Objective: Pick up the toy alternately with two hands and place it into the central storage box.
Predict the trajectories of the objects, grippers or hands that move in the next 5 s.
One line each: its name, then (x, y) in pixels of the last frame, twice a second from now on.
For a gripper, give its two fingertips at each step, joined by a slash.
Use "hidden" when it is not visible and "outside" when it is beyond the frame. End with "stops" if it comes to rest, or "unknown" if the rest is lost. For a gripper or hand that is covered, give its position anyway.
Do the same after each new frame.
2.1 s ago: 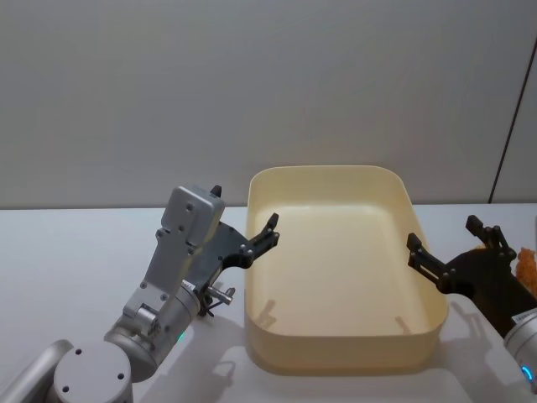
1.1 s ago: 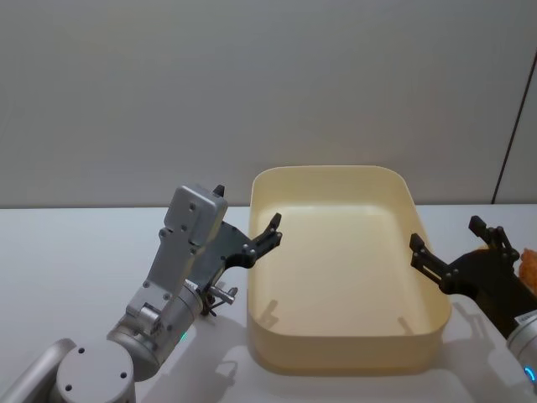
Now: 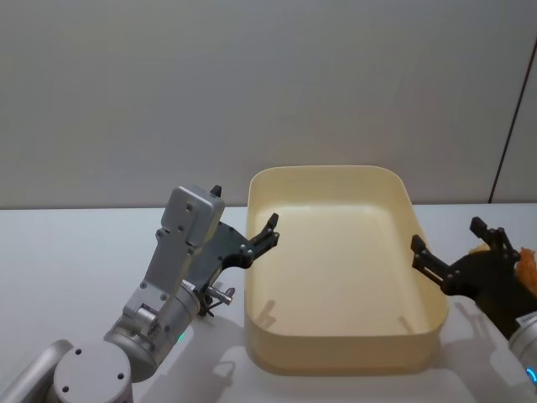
yellow toy cow: (487, 279) (487, 279) (487, 279) (487, 279) (487, 279) (485, 278) (479, 276) (473, 266) (463, 227) (452, 188) (384, 278)
robot's right gripper: (415, 237)/(471, 219) (460, 246)/(518, 230) (467, 262)/(524, 248) (468, 274)/(523, 263) (458, 283)/(511, 272) (451, 287)/(502, 276) (458, 285)/(489, 278) (470, 277)/(486, 273) (481, 236)/(498, 232) (446, 198)/(464, 193) (378, 216)/(413, 203)

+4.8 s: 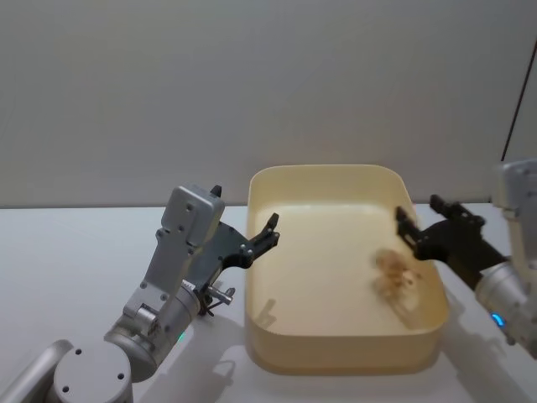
yellow toy cow: (394, 272) (369, 288) (369, 288) (369, 288) (369, 288) (369, 288) (369, 288) (369, 288) (369, 288) (365, 287) (362, 286)
orange toy tiger: hidden (528, 279) (528, 279) (528, 279) (528, 279) (528, 279) (528, 279) (527, 277) (517, 271) (476, 272) (435, 274)
robot's right gripper: (405, 206)/(433, 196) (367, 220)/(415, 202) (429, 198)/(482, 184) (523, 223)/outside outside (523, 280)/outside (508, 287)/outside (515, 286)/outside (515, 271)/(531, 267) (491, 218)/(506, 216) (415, 212)/(429, 208)

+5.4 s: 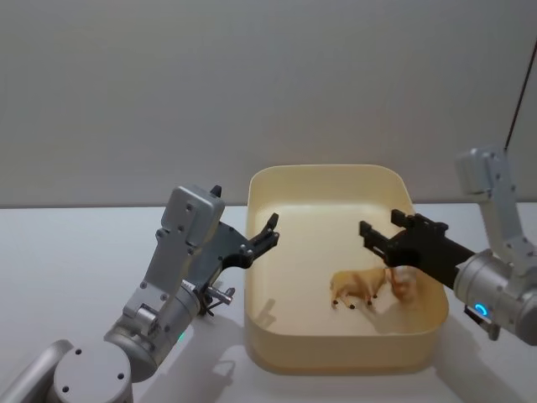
black toy animal: (203, 284) (203, 284) (203, 284) (203, 284) (203, 284) (203, 284) (203, 284) (203, 284) (202, 282) (202, 270) (219, 246)
robot's left gripper: (215, 191)/(269, 217) (215, 191)/(269, 217) (215, 191)/(269, 217) (188, 205)/(243, 227) (164, 231)/(218, 250) (163, 260)/(213, 278) (163, 273)/(211, 288) (173, 270)/(219, 284) (185, 270)/(216, 279) (195, 267)/(210, 272) (193, 229)/(209, 233)
robot's right gripper: (363, 223)/(389, 213) (381, 214)/(427, 199) (447, 192)/(497, 183) (469, 185)/(521, 177) (476, 182)/(529, 175) stops

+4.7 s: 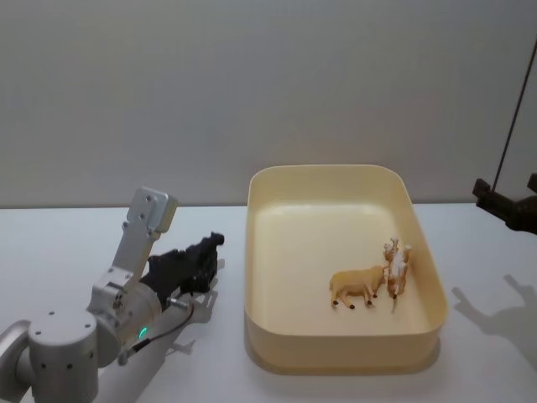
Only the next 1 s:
black toy animal: (203, 262) (229, 235) (255, 207)
robot's left gripper: (193, 254)/(209, 258) (200, 214)/(216, 219) (236, 191)/(251, 199)

